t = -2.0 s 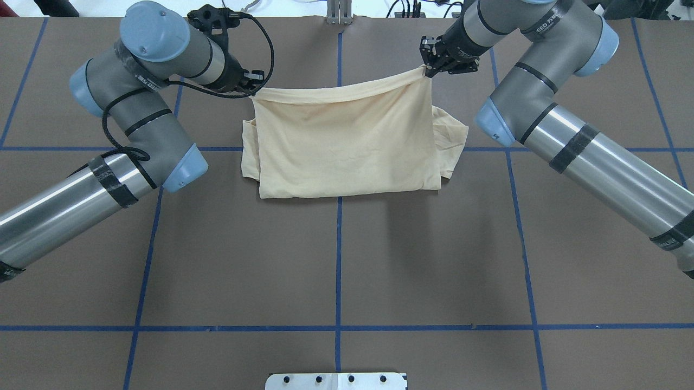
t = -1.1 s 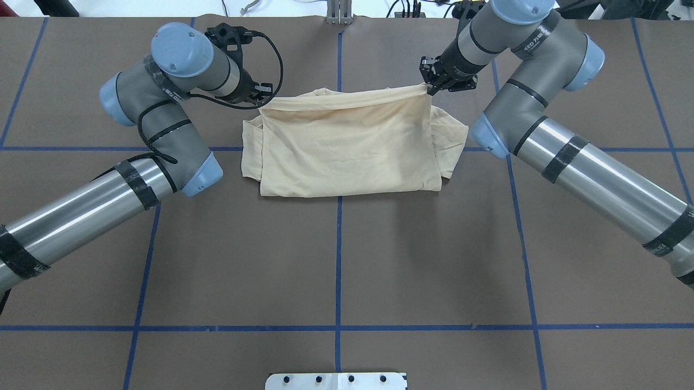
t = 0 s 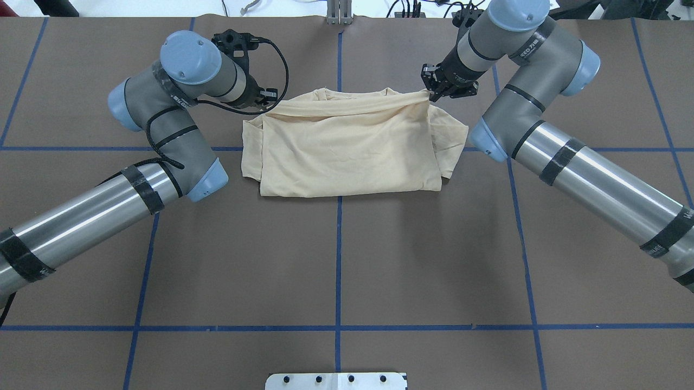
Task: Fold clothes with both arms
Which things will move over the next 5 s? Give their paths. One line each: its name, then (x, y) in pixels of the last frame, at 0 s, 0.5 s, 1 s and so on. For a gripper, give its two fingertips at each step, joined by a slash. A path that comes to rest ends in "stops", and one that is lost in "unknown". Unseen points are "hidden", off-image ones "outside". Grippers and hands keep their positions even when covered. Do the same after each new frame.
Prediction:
cream T-shirt: (350, 144) (350, 144) (350, 144) (350, 144) (350, 144) (350, 144) (350, 144) (350, 144) (348, 149) (350, 183) (353, 222)
robot's left gripper: (263, 105)/(264, 105) (260, 104)/(271, 104) (244, 98)/(279, 98) (236, 96)/(272, 96) stops
robot's right gripper: (432, 98)/(433, 98) (431, 97)/(434, 98) (419, 90)/(449, 99) (414, 118)/(449, 129) (414, 167)/(451, 179) (417, 180)/(454, 191) (419, 181)/(446, 189) (427, 185)/(428, 185) (418, 197)/(419, 197) (391, 258)/(392, 258) (367, 308)/(368, 308)

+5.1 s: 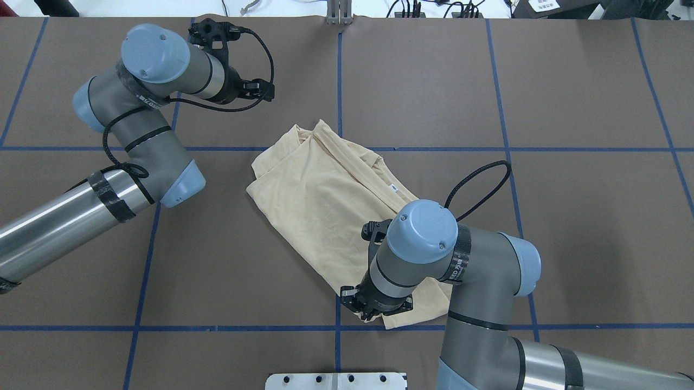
robot's left gripper: (233, 97)/(269, 97) (234, 97)/(270, 97) (224, 120)/(260, 120) (237, 165)/(273, 162) (235, 180)/(271, 173) (238, 191)/(273, 184) (246, 199)/(275, 193) (250, 199)/(275, 195) (263, 197)/(270, 196) (267, 195)/(268, 195) (267, 177)/(268, 177)
robot's right gripper: (365, 312)/(366, 313) (350, 301)/(376, 305) (372, 204)/(414, 216) (397, 154)/(439, 167) (402, 147)/(444, 161) (404, 147)/(446, 160) (405, 147)/(448, 160) (405, 145)/(447, 159) (407, 146)/(449, 159) (409, 145)/(451, 158) (412, 141)/(454, 154)

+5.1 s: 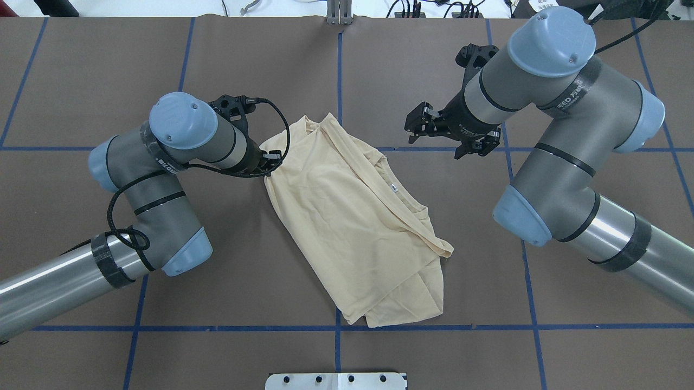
cream T-shirt: (357, 221) (345, 207) (330, 186) (322, 178) stops
robot's left gripper: (268, 172)/(268, 172) (272, 142)/(273, 142) (274, 109)/(274, 109) (274, 97)/(275, 97) (263, 90)/(280, 90) (211, 78)/(245, 78) (180, 85)/(214, 86) (177, 86)/(211, 89) (176, 90)/(209, 92) stops
robot's right gripper: (412, 140)/(454, 154) (414, 140)/(456, 153) (416, 139)/(458, 152) (417, 138)/(458, 152) (412, 138)/(454, 150) (387, 150)/(429, 155) (349, 181)/(389, 179) (353, 211)/(393, 205) (357, 221)/(396, 213) (358, 226)/(396, 217) (365, 224)/(403, 215)

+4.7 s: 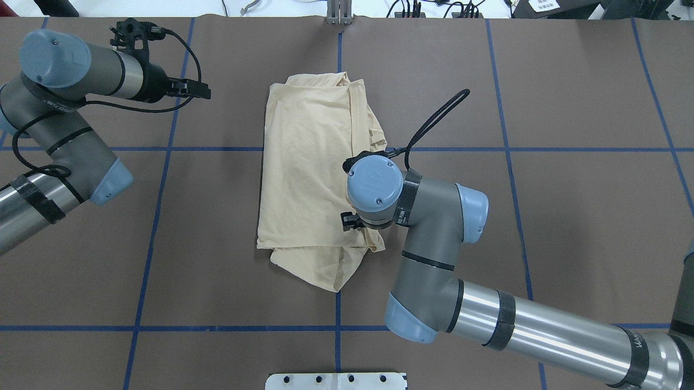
robot's right gripper: (360, 226)/(398, 216) (368, 224)/(406, 215) (381, 219)/(419, 211) (394, 217)/(431, 209) (394, 208)/(433, 199) (380, 192)/(418, 182) (364, 169)/(400, 156) (364, 160)/(390, 150) (360, 159)/(381, 150) (360, 166)/(379, 157) (363, 166)/(376, 160)

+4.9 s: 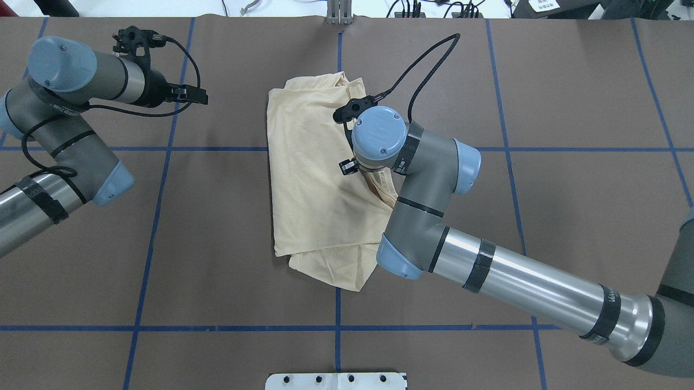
robot's right gripper: (362, 166)/(377, 159) (370, 162)/(372, 162) (375, 156)/(376, 156) (385, 158)/(386, 158) (392, 160)/(392, 160) (398, 162)/(400, 161) (399, 163)/(408, 160) (402, 157)/(409, 155) (390, 157)/(407, 151) (391, 173)/(416, 166) (387, 190)/(423, 187)

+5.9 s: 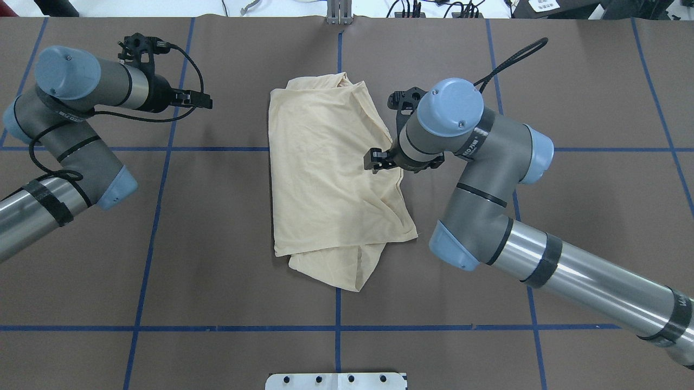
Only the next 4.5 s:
robot's right gripper: (376, 170)/(413, 169) (358, 137)/(394, 131) (357, 120)/(391, 111) (360, 116)/(392, 107) (369, 109)/(401, 100) (390, 96)/(422, 86) (385, 88)/(421, 80) (393, 130)/(431, 128) (386, 180)/(425, 185) (394, 216)/(432, 222)

